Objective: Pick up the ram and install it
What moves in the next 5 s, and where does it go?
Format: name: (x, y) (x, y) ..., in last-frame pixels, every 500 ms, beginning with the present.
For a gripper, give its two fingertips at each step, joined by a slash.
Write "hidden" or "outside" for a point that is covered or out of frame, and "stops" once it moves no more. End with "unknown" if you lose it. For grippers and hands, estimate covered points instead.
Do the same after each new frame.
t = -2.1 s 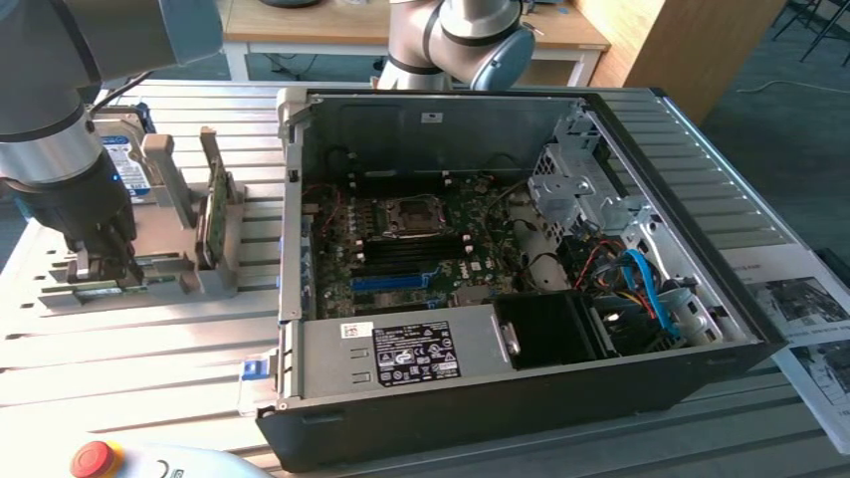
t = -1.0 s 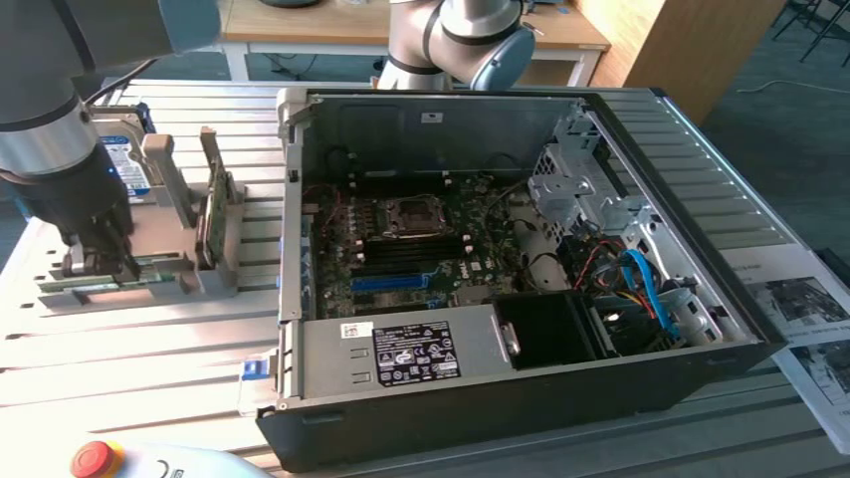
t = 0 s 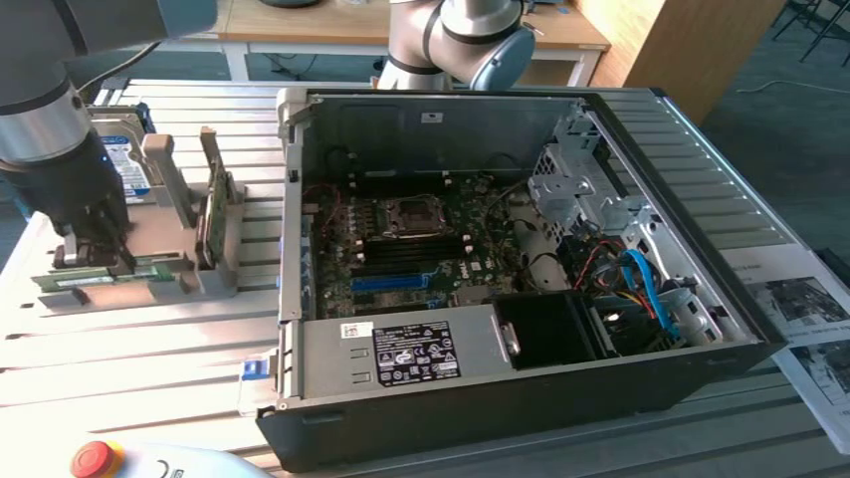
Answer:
green RAM stick: (102, 276) (99, 272) (95, 267) (92, 263) (88, 259) (85, 255) (80, 246) (76, 238) (71, 229) (66, 221) (59, 210)
gripper: (127, 269)/(127, 271) (125, 266)/(125, 267) (123, 262)/(122, 263) (120, 258)/(120, 259) (117, 253)/(117, 255) (114, 248)/(114, 249) (111, 242)/(110, 244) (107, 235)/(106, 237) (101, 226)/(100, 228) (94, 216)/(94, 217) (88, 205)/(87, 206)

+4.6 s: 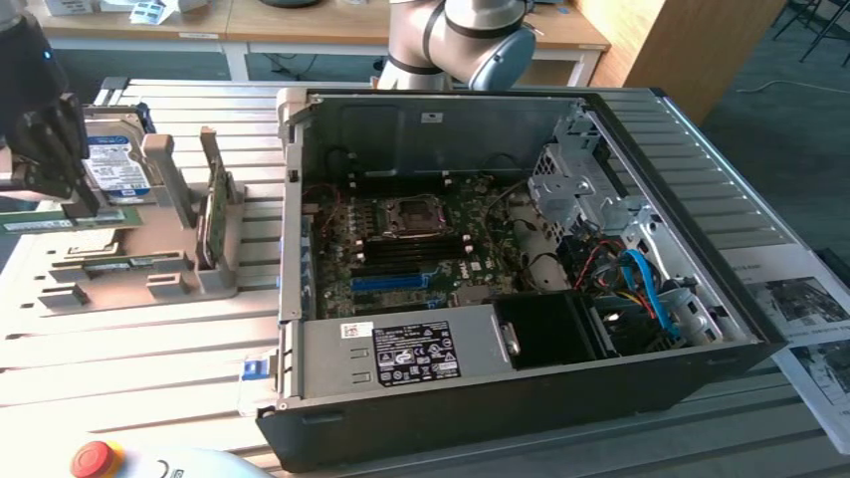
green RAM stick: (65, 219) (57, 208) (49, 197) (40, 186) (35, 179) (31, 175) (28, 171) stops
gripper: (93, 213)/(92, 215) (86, 203)/(85, 204) (79, 192)/(78, 193) (71, 180)/(71, 182) (65, 170)/(64, 171) (64, 168)/(63, 170) (62, 166)/(61, 168) (57, 158)/(57, 160) stops

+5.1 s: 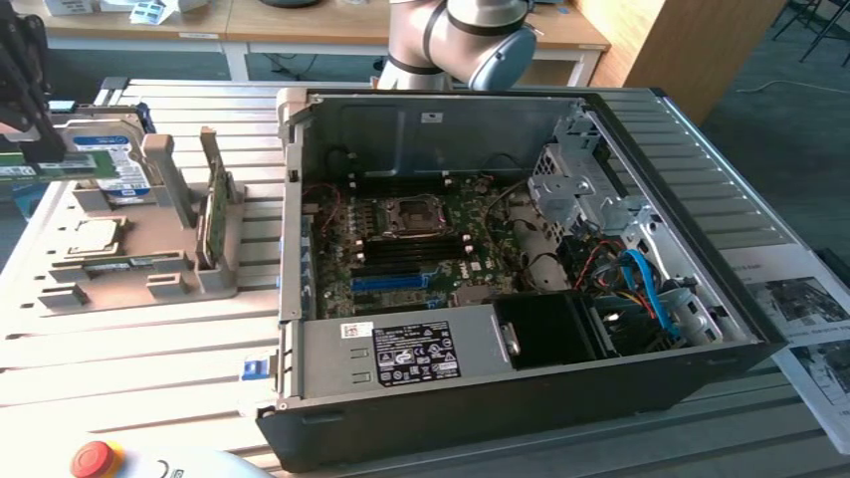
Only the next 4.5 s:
green RAM stick: (28, 167) (37, 169) (48, 172) (60, 175) (71, 179) (82, 183) (94, 187) (105, 190) stops
gripper: (62, 159)/(61, 161) (70, 161)/(70, 163) (82, 164)/(81, 166) (94, 168)/(93, 169) (107, 172)/(106, 173) (120, 175)/(120, 177) (136, 179)/(135, 181) (149, 182)/(149, 183) (150, 182)/(149, 183) (158, 181)/(158, 183)

